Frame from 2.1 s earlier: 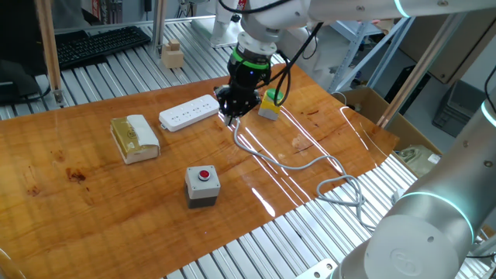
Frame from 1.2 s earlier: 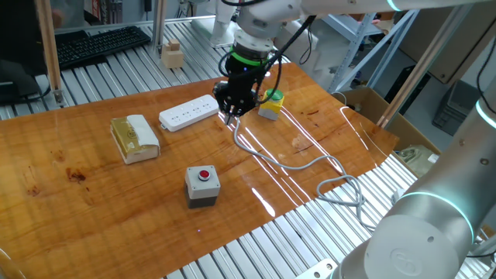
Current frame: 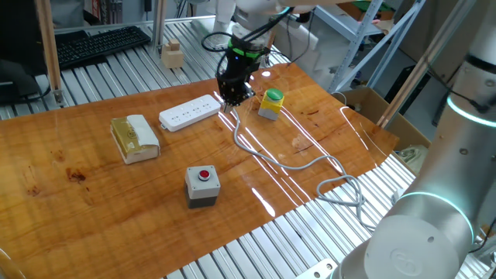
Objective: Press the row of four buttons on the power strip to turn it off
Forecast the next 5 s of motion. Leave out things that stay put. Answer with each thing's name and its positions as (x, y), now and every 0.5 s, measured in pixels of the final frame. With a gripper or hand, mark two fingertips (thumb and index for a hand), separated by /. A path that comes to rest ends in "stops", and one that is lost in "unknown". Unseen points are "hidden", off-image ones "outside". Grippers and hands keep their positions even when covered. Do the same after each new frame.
gripper: (226, 112)/(226, 112) (224, 108)/(224, 108) (222, 103)/(222, 103) stops

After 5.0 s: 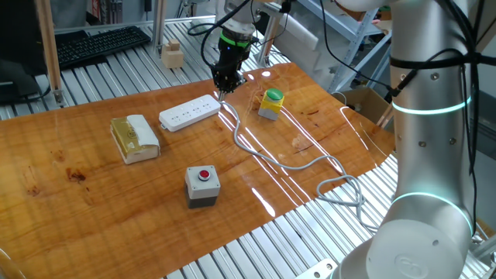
gripper: (222, 101)/(222, 101) (217, 100)/(220, 103) (213, 102)/(216, 105) (211, 102)/(214, 105) (209, 100)/(213, 103) (209, 102)/(212, 105) (207, 100)/(211, 104) (206, 101)/(210, 105) (203, 101)/(206, 105) (202, 101)/(206, 105) (200, 98)/(209, 107)

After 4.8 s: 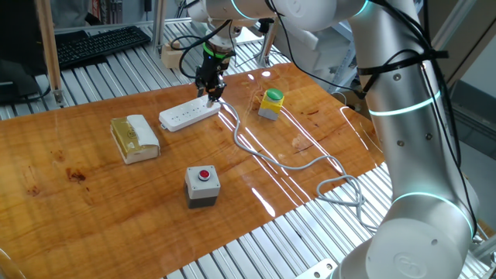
gripper: (201, 99)/(208, 106) (200, 99)/(210, 109) (201, 100)/(211, 110) (201, 99)/(215, 112) (202, 100)/(216, 113) stops

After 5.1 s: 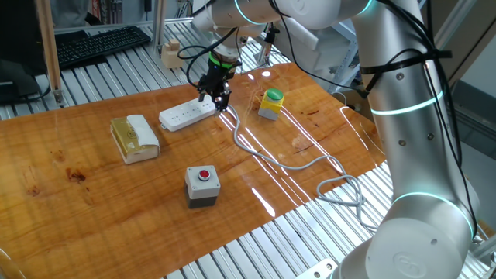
gripper: (202, 103)/(216, 117) (202, 103)/(216, 116) (202, 100)/(215, 114) (196, 102)/(210, 116) (194, 103)/(208, 117) (194, 105)/(208, 119) (193, 106)/(207, 120) (193, 106)/(207, 120) (193, 106)/(207, 121) (193, 107)/(206, 122) (189, 106)/(202, 120)

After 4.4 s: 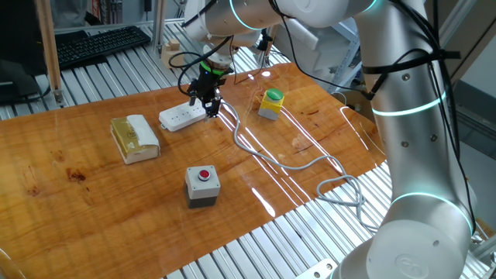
gripper: (193, 107)/(206, 122) (191, 106)/(204, 121) (185, 106)/(199, 121) (182, 107)/(195, 122) (181, 109)/(195, 124) (181, 110)/(195, 124) (182, 110)/(196, 125) (183, 110)/(197, 125) (182, 111)/(196, 127) (181, 110)/(195, 125) (177, 110)/(191, 126)

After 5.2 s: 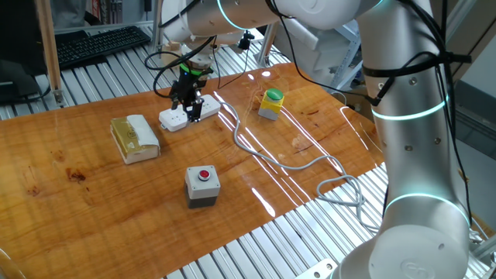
human hand: outside outside outside outside outside outside outside outside outside (68, 19)/(76, 15) (113, 28)/(121, 27)
gripper: (175, 111)/(188, 127) (174, 113)/(187, 129) (173, 114)/(186, 130) (172, 114)/(186, 130) (172, 115)/(185, 131) (171, 116)/(184, 132) (170, 112)/(184, 127) (171, 107)/(189, 120) (175, 103)/(199, 112) (194, 102)/(211, 104) (212, 100)/(214, 100)

